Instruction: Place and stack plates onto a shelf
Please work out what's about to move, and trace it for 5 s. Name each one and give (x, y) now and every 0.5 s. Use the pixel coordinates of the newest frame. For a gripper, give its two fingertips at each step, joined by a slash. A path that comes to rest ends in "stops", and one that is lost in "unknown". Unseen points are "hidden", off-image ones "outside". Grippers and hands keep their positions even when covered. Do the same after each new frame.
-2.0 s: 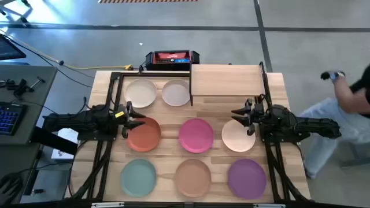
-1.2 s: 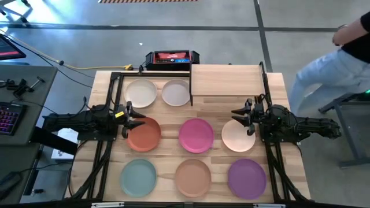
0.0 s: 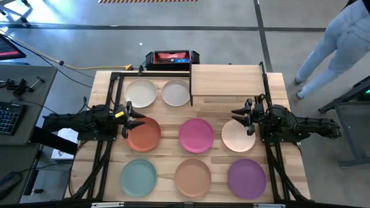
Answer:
robot's left gripper: (146, 118)/(145, 123) (145, 113)/(146, 117) (144, 109)/(144, 112) (133, 93)/(131, 94) (130, 91)/(128, 93) (125, 83)/(123, 86) (134, 88)/(132, 91) (137, 91)/(136, 94) (139, 92)/(138, 95) (139, 93)/(139, 96) (141, 95)/(141, 98)
robot's right gripper: (232, 117)/(231, 112) (232, 117)/(231, 112) (232, 117)/(231, 112) (232, 117)/(231, 112) (232, 115)/(231, 112) (243, 102)/(243, 98) (242, 100)/(243, 96) (241, 115)/(244, 112) (235, 128)/(239, 126) (225, 143)/(229, 140) (224, 147)/(228, 144)

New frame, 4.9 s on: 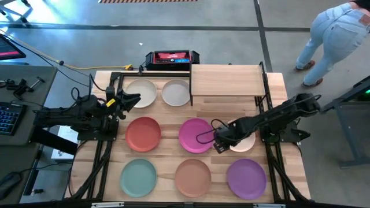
cream plate: (238, 135) (238, 135) (239, 135) (239, 135) (238, 134) (237, 131) (235, 125) (233, 113) (236, 94) (238, 79) (242, 74)
robot's right gripper: (224, 147)/(228, 144) (224, 146)/(228, 143) (225, 145)/(227, 143) (226, 143)/(226, 143) (227, 140)/(227, 140) (226, 138)/(226, 138) (225, 133)/(225, 133) (222, 120)/(222, 120) (226, 102)/(226, 102) (232, 88)/(232, 88) (238, 86)/(238, 86)

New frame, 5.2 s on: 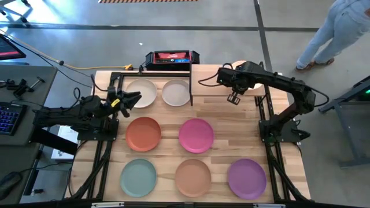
robot's right gripper: (239, 88)/(239, 88) (237, 88)/(237, 88) (237, 88)/(237, 88) (238, 87)/(238, 87) (237, 86)/(237, 86) (238, 88)/(238, 88) (236, 90)/(237, 89) (236, 91)/(237, 88) (228, 96)/(229, 94) (230, 92)/(232, 90) (232, 91)/(234, 89)

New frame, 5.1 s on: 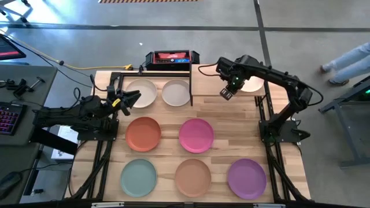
robot's left gripper: (140, 92)/(141, 94) (144, 99)/(144, 102) (145, 101)/(145, 105) (139, 128)/(138, 131) (135, 143)/(136, 147) (131, 155)/(133, 159) (129, 160)/(131, 164) (129, 161)/(132, 166) (130, 162)/(133, 166) (131, 162)/(132, 165) (132, 164)/(132, 164)
robot's right gripper: (231, 92)/(233, 90) (224, 102)/(226, 100) (213, 112)/(215, 110) (206, 125)/(208, 123) (206, 129)/(208, 127) (207, 134)/(209, 131) (207, 134)/(209, 132) (208, 134)/(209, 131) (208, 136)/(209, 133) (208, 137)/(209, 134) (209, 140)/(210, 137)

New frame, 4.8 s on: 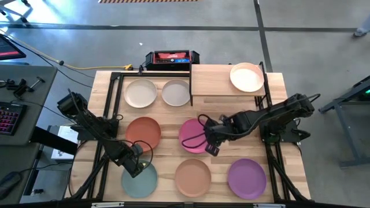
teal plate: (139, 179) (143, 181) (145, 182) (158, 166) (173, 147) (176, 141) (178, 136) (178, 135) (180, 137) (185, 138) (194, 132)
robot's left gripper: (131, 163)/(132, 164) (134, 167)/(134, 167) (135, 166)/(135, 166) (151, 149)/(151, 149) (159, 136)/(159, 136) (163, 130)/(163, 130) (164, 127)/(164, 127) (164, 127)/(164, 127) (166, 126)/(167, 127) (169, 127)/(172, 130) (167, 122)/(170, 125)
robot's right gripper: (209, 139)/(210, 136) (209, 142)/(211, 139) (209, 143)/(211, 141) (197, 139)/(199, 136) (195, 130)/(197, 127) (193, 125)/(196, 121) (194, 130)/(196, 126) (195, 129)/(195, 129) (195, 129)/(196, 129) (198, 130)/(198, 130) (205, 127)/(205, 127)

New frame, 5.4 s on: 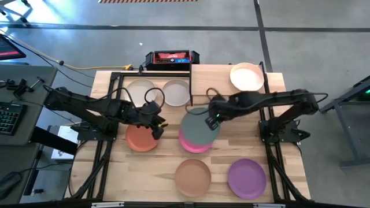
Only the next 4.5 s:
teal plate: (200, 127) (215, 110) (229, 94) (243, 80) (246, 75) (246, 74) (246, 77) stops
robot's left gripper: (166, 121)/(168, 124) (163, 116)/(165, 120) (161, 112)/(163, 117) (161, 110)/(162, 115) (160, 105)/(162, 110) stops
robot's right gripper: (215, 115)/(215, 115) (235, 91)/(235, 91) (253, 82)/(253, 82) (258, 85)/(258, 85) (261, 81)/(261, 81) stops

